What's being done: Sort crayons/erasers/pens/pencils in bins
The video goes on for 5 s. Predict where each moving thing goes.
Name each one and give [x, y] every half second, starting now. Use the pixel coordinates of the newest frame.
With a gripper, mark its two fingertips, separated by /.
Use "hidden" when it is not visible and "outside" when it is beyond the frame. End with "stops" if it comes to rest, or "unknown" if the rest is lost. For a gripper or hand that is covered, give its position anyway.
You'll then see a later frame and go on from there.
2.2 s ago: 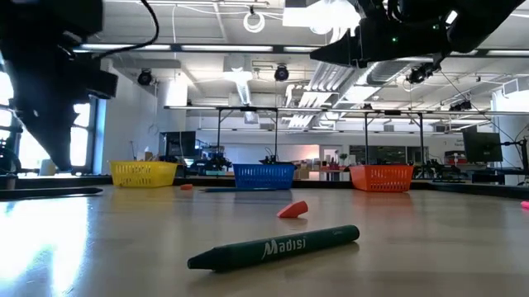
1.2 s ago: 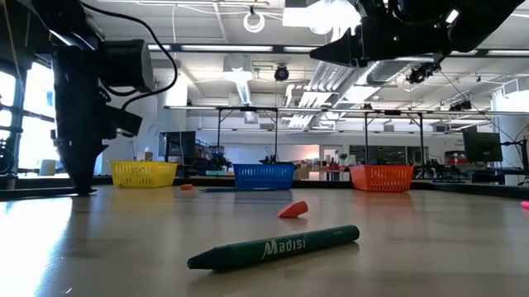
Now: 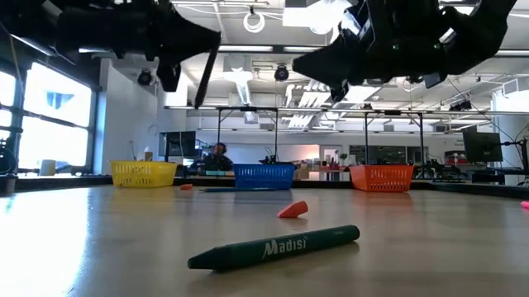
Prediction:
black pen: [207, 71] [239, 33] [266, 22] [268, 27] [293, 20] [292, 27] [292, 31] [295, 39] [313, 80] [366, 127] [374, 142]
robot's left gripper: [221, 41]/[221, 41] [240, 3]/[240, 2] outside outside outside outside outside outside [191, 28]/[181, 16] [184, 18]/[182, 16] [188, 22]/[187, 21]
robot's right gripper: [293, 65]/[293, 67] [273, 27]/[271, 47] [270, 12]/[267, 35] outside/[266, 20] outside/[266, 9] outside/[268, 0] [268, 1]/[268, 3] [268, 13]/[268, 15] [291, 77]/[292, 77] [350, 130]/[351, 130] [365, 148]/[365, 149]

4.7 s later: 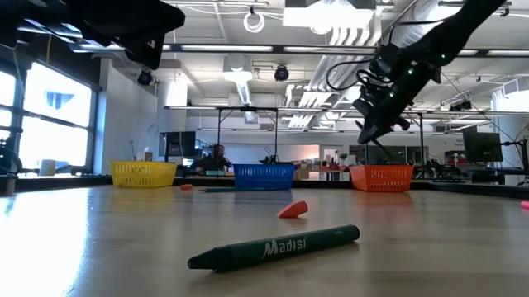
black pen: [373, 139] [375, 144] [378, 152] [378, 153] hidden hidden hidden hidden hidden hidden hidden
robot's left gripper: [187, 21]/[186, 20] [188, 22]/[187, 21] [212, 46]/[212, 45] [228, 87]/[228, 87] [217, 98]/[217, 98] [218, 96]/[218, 96] [223, 100]/[223, 100] [206, 132]/[206, 132] [214, 133]/[214, 133] [221, 129]/[221, 129] [221, 128]/[221, 128]
robot's right gripper: [360, 143]/[360, 143] [363, 147]/[363, 147] [366, 158]/[367, 158] [366, 157]/[366, 158] [370, 161]/[371, 161] [365, 152]/[371, 153] [340, 98]/[340, 98] [313, 71]/[313, 71] [332, 108]/[331, 109] [315, 181]/[305, 186] [298, 214]/[296, 213]

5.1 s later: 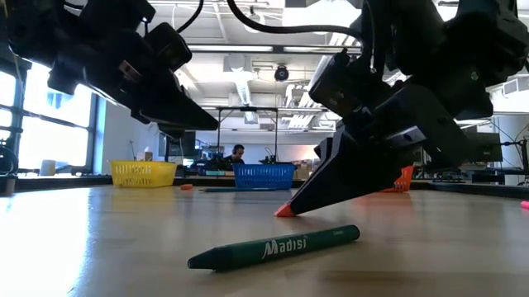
red cap eraser: [289, 210] [263, 122] [242, 52] [243, 51] [244, 50] [246, 53] [228, 58] [137, 31] hidden hidden hidden
robot's left gripper: [220, 127]/[219, 127] [211, 64]/[203, 66] [249, 62]/[246, 74] [246, 50]/[245, 58] [253, 51]/[251, 58] [254, 52]/[254, 53] [244, 85]/[244, 85] [182, 52]/[182, 52] outside outside outside
robot's right gripper: [296, 213]/[296, 213] [260, 113]/[260, 113] [247, 54]/[247, 54] [248, 53]/[248, 53] [248, 52]/[248, 52] [249, 53]/[248, 55] [250, 47]/[247, 72] [251, 68]/[249, 86] [249, 79]/[248, 80] [251, 77]/[251, 77] [252, 81]/[252, 81]

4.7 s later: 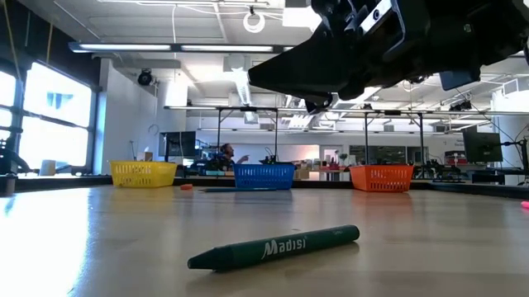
robot's left gripper: outside outside outside outside outside outside [180, 75]/[180, 75] [176, 79]/[176, 79] [70, 41]/[70, 41] [99, 52]/[99, 52] [97, 28]/[97, 28]
robot's right gripper: [251, 78]/[251, 78] [252, 81]/[252, 81] [256, 75]/[256, 75] [259, 84]/[259, 84] [263, 82]/[263, 82] [272, 77]/[272, 77] [396, 94]/[396, 94] outside outside outside outside

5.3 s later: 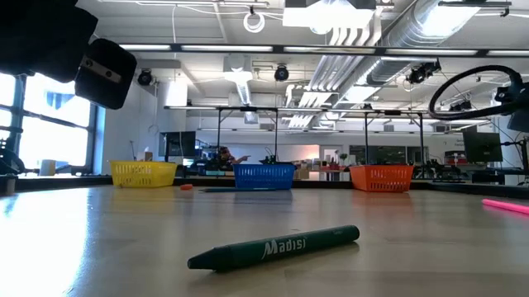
pink pencil: [511, 207] [511, 207] [509, 207] [508, 206] [485, 206] [444, 177] [403, 147] [337, 29] [354, 2] hidden hidden
robot's left gripper: [97, 30]/[97, 30] [99, 31]/[99, 31] [97, 31]/[97, 31] [99, 32]/[99, 32] [101, 32]/[100, 32] [120, 31]/[115, 26] [214, 11]/outside outside outside outside outside
robot's right gripper: outside [516, 187]/outside [500, 203]/[521, 203] [504, 210]/[515, 209] [491, 208]/[492, 208] [455, 192]/[456, 192] [374, 139]/[375, 139] [311, 3]/[312, 5] outside outside outside

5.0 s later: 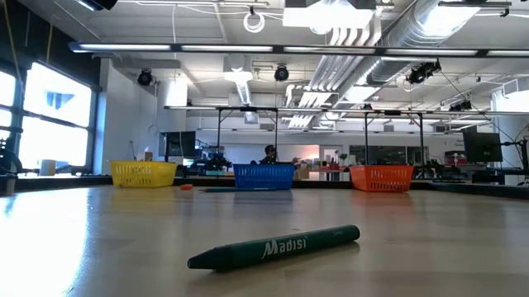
pink pencil: hidden hidden hidden [241, 29] [181, 91] [164, 121] [162, 143] [161, 151] [160, 153] hidden hidden
robot's left gripper: outside outside outside outside [188, 85]/[188, 85] [170, 108]/[171, 108] [168, 139]/[168, 139] [165, 148]/[165, 148] [164, 148]/[166, 148] [164, 140]/[168, 140] [186, 113]/[187, 113]
robot's right gripper: outside outside outside outside [292, 21]/[292, 22] [294, 17]/[294, 17] [290, 23]/[290, 23] [291, 27]/[291, 27] stops

